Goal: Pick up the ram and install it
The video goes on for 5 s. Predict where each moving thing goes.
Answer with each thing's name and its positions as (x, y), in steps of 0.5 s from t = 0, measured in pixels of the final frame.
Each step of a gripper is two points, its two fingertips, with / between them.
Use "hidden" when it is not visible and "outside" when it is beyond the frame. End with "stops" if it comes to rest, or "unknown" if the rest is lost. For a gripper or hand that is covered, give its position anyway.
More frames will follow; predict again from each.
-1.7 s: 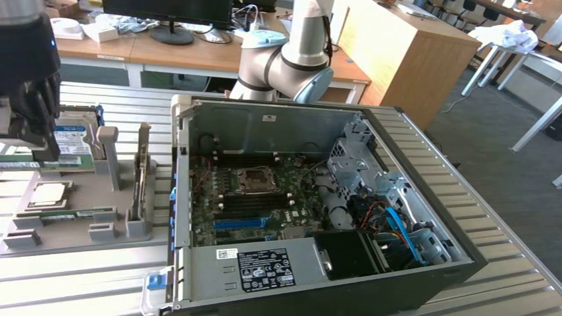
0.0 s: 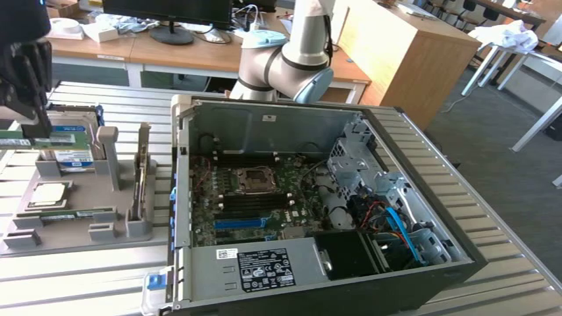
green RAM stick: (18, 140) (16, 137) (15, 133) (14, 130) (19, 129) (25, 129) (31, 129) (37, 129) (42, 129) (48, 129) (54, 130)
gripper: (41, 134)/(41, 135) (39, 127)/(38, 128) (37, 123)/(37, 124) (37, 123)/(37, 124) (40, 123)/(39, 124) (46, 123)/(45, 124) (53, 124)/(53, 124) (60, 124)/(60, 125) (66, 124)/(65, 125) (71, 124)/(71, 125) (77, 125)/(77, 125)

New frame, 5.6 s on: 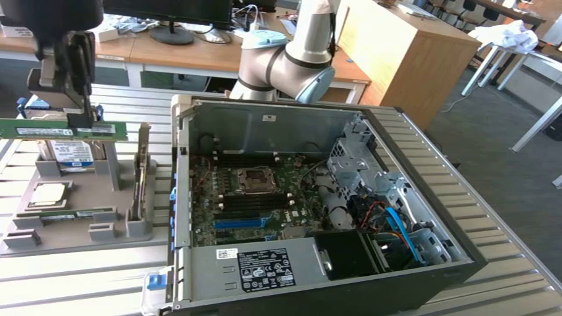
green RAM stick: (61, 130) (68, 130) (75, 130) (81, 130) (88, 131) (96, 131) (105, 131) (116, 131) (127, 132) (138, 133) (145, 133)
gripper: (84, 125)/(84, 125) (90, 125)/(89, 126) (96, 125)/(96, 126) (102, 125)/(102, 126) (109, 126)/(109, 126) (117, 126)/(116, 127) (126, 126)/(126, 127) (136, 127)/(136, 127) (146, 127)/(146, 128) (156, 127)/(156, 128) (165, 128)/(165, 128)

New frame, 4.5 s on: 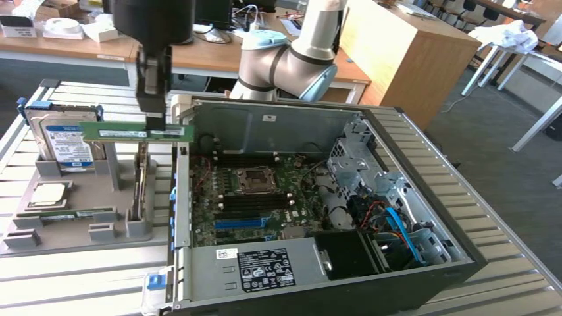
green RAM stick: (138, 133) (145, 133) (153, 133) (160, 133) (167, 133) (174, 133) (182, 133) (189, 133) (197, 133) (207, 134) (217, 134)
gripper: (156, 127)/(156, 128) (165, 128)/(165, 128) (175, 128)/(175, 129) (182, 128)/(182, 129) (182, 128)/(182, 129) (186, 128)/(186, 129) (196, 129)/(196, 129) (204, 129)/(204, 130) (214, 129)/(214, 130) (223, 130)/(223, 130) (232, 130)/(233, 131)

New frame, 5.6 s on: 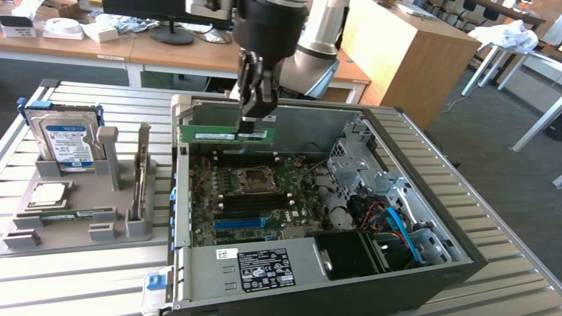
green RAM stick: (228, 134) (235, 135) (242, 135) (249, 135) (256, 135) (262, 136) (268, 136) (273, 136) (276, 136) (280, 137) (281, 136)
gripper: (243, 131)/(243, 131) (251, 131)/(251, 131) (258, 131)/(258, 132) (265, 131)/(265, 132) (272, 131)/(272, 132) (278, 132)/(278, 132) (284, 132)/(284, 132) (289, 132)/(289, 133) (295, 132)/(295, 133) stops

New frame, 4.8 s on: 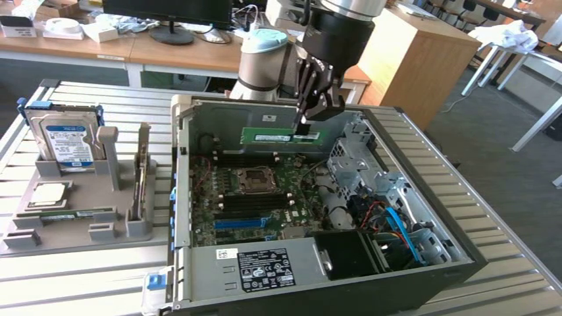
green RAM stick: (282, 137) (281, 134) (279, 130) (278, 126) (276, 123) (275, 119) (274, 116) (274, 117) (273, 118) (272, 123) (271, 127)
gripper: (299, 132)/(299, 133) (297, 130)/(298, 131) (296, 127)/(296, 127) (294, 123)/(294, 124) (292, 119)/(292, 120) (290, 116)/(291, 117) (289, 113)/(289, 114) (289, 113)/(289, 113) (288, 116)/(288, 116) (287, 120)/(287, 121) (285, 125)/(286, 125)

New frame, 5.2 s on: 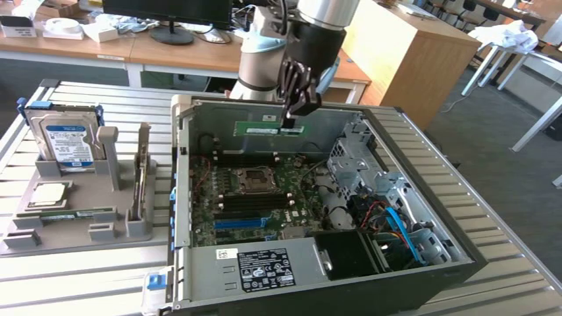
green RAM stick: (270, 129) (270, 132) (269, 136) (269, 139) (270, 141) (270, 143) (271, 146) (271, 146) (271, 149) stops
gripper: (285, 126)/(285, 127) (284, 130)/(284, 131) (283, 134)/(283, 135) (283, 135)/(283, 135) (283, 136)/(283, 137) (284, 139)/(284, 140) (285, 142)/(286, 143) (285, 143)/(286, 143) (285, 145)/(285, 145) (284, 148)/(284, 148) (284, 149)/(284, 150)

